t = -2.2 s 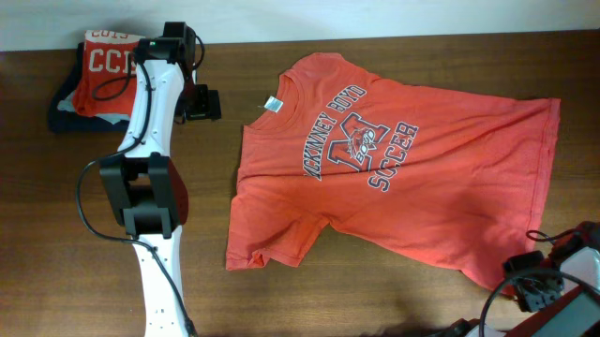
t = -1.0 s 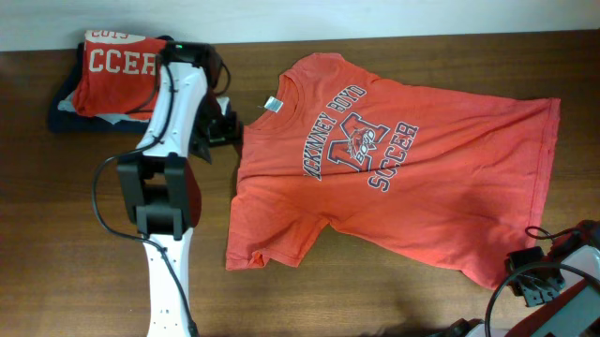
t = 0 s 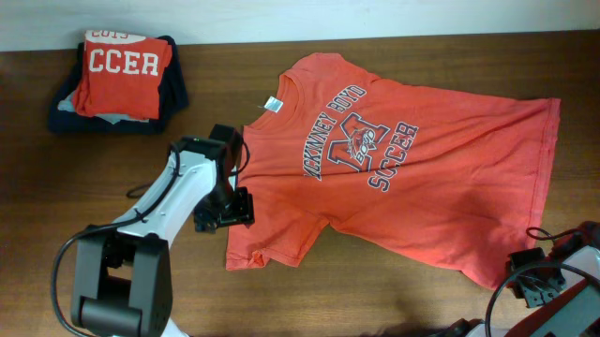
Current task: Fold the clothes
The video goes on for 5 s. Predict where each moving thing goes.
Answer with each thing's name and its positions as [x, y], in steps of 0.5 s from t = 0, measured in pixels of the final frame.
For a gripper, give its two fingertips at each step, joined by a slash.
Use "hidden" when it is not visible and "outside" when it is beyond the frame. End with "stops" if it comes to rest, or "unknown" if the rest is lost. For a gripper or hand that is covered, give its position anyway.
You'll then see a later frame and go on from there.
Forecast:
red soccer T-shirt: [395, 167] [395, 167] [395, 167] [395, 166] [396, 164] [400, 158] [403, 149] [405, 144] stops
robot's left gripper: [215, 230]/[246, 226] [218, 256]/[251, 248] [229, 273]/[244, 269] [235, 262]/[235, 262] [240, 209]/[240, 209] [245, 156]/[245, 156] [252, 107]/[252, 107] [276, 95]/[276, 95] [277, 99]/[277, 99] [276, 95]/[276, 95] [276, 102]/[276, 102]
robot's right gripper: [509, 280]/[511, 287] [509, 280]/[511, 287] [509, 279]/[511, 287] [509, 281]/[509, 281] [504, 272]/[504, 272] [524, 244]/[524, 244] [535, 231]/[535, 231] [545, 216]/[545, 216] [550, 204]/[550, 204] [552, 196]/[553, 196] [549, 195]/[550, 195]

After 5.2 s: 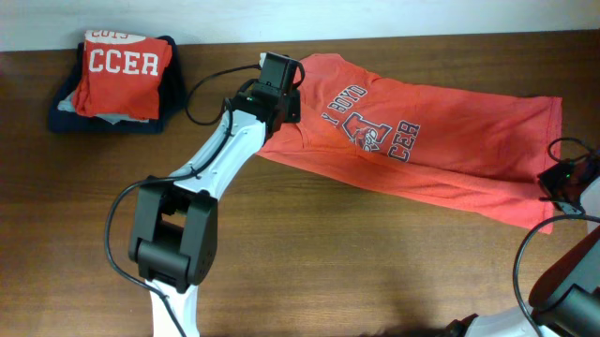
red soccer T-shirt: [409, 141] [408, 141] [407, 141] [406, 142] [402, 143] [395, 144] [385, 145] stops
robot's left gripper: [279, 100]/[280, 100] [264, 83]/[292, 84] [256, 115]/[256, 115] [273, 141]/[273, 141] [271, 154]/[271, 154] [247, 181]/[247, 181] [241, 181]/[241, 181] [246, 165]/[246, 165] stops
robot's right gripper: [551, 187]/[555, 193] [534, 152]/[567, 183] [480, 155]/[498, 164] [465, 162]/[483, 170] [461, 179]/[472, 184] [420, 184]/[430, 186] [369, 187]/[376, 185] [357, 189]/[357, 189] [353, 172]/[353, 172] [357, 174]/[357, 174] [359, 187]/[359, 187]

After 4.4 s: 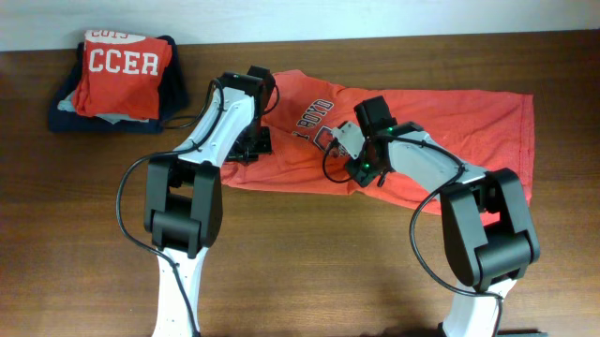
robot's right gripper: [357, 169]/[357, 169] [359, 188]/[360, 187] [353, 177]/[353, 177] [349, 177]/[349, 177] [348, 157]/[348, 157] [371, 145]/[371, 145] [375, 176]/[375, 176] [379, 165]/[379, 165] [406, 152]/[406, 152] [399, 174]/[400, 174] [409, 160]/[409, 160]

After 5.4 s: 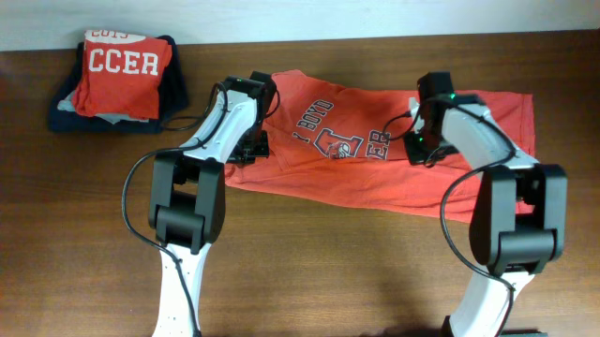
robot's left gripper: [241, 165]/[241, 165] [241, 165]/[241, 165] [241, 165]/[241, 165] [241, 165]/[241, 165] [239, 165]/[239, 165] [239, 165]/[239, 165] [239, 165]/[239, 165] [239, 165]/[239, 165] [238, 158]/[238, 158] [223, 137]/[223, 137] [174, 135]/[201, 127]
robot's right gripper: [425, 157]/[425, 157] [483, 185]/[483, 185] [490, 197]/[490, 198] [499, 171]/[501, 172] [502, 186]/[503, 186] [510, 197]/[511, 198] [508, 191]/[508, 191] [514, 162]/[515, 163] [518, 146]/[523, 148] [410, 126]/[413, 126] [296, 146]/[309, 135]

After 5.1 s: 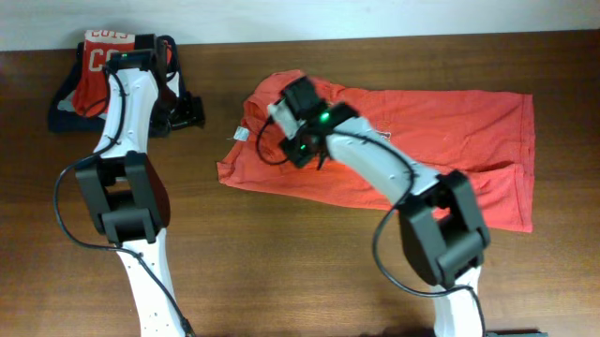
robot's left gripper: [170, 136]/[205, 126] [171, 136]/[209, 125] [171, 136]/[209, 125] [171, 135]/[210, 125] [171, 135]/[210, 125] [171, 135]/[210, 125] [171, 135]/[209, 125] [171, 135]/[210, 125] [171, 135]/[210, 125] [171, 135]/[210, 125] [174, 124]/[212, 114]
robot's right gripper: [290, 153]/[303, 141] [288, 160]/[301, 149] [285, 164]/[297, 154] [287, 173]/[300, 163] [285, 174]/[296, 165] [289, 170]/[293, 166] [296, 146]/[298, 145] [321, 115]/[324, 114] [320, 102]/[326, 99] [364, 80]/[376, 77] [478, 93]/[511, 97]

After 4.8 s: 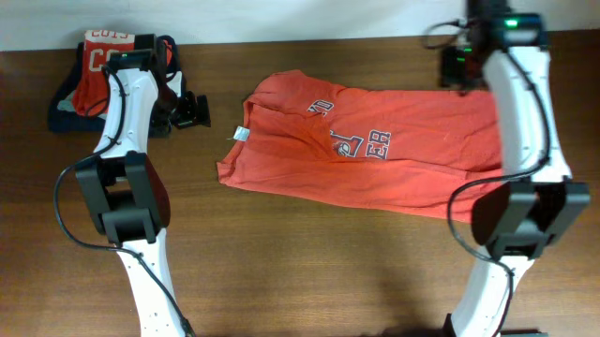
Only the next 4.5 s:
red soccer T-shirt: [383, 149] [383, 149] [383, 149] [383, 149] [383, 149] [383, 149] [379, 152] [370, 160] [365, 164] [365, 164]
robot's left gripper: [171, 135]/[210, 125] [202, 104]/[235, 94] [261, 49]/[300, 54] [258, 84]/[266, 84] [252, 134]/[252, 134] [247, 161]/[247, 161] [243, 179]/[243, 179] [226, 211]/[226, 211] [214, 136]/[250, 133] [218, 58]/[262, 55]
robot's right gripper: [449, 80]/[480, 80] [506, 102]/[544, 111] [517, 86]/[554, 95] [500, 123]/[514, 127] [488, 161]/[492, 162] [481, 176]/[483, 177] [481, 175]/[483, 176] [482, 173]/[483, 173] [494, 117]/[516, 125] [505, 61]/[535, 69]

